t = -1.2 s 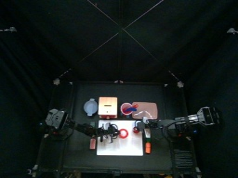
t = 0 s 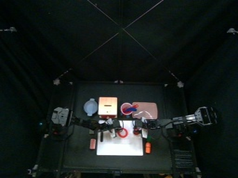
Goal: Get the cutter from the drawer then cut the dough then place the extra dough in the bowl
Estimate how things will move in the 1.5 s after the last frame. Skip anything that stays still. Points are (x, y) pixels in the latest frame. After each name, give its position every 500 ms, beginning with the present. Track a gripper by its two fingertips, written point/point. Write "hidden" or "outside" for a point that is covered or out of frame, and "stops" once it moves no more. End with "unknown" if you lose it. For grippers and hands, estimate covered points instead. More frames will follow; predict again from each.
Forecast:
red dough ring: (123, 133) (122, 136) (110, 115) (89, 104)
robot's left gripper: (121, 125)/(122, 130) (121, 132)/(121, 135) (110, 111)/(111, 114) (90, 100)/(92, 103)

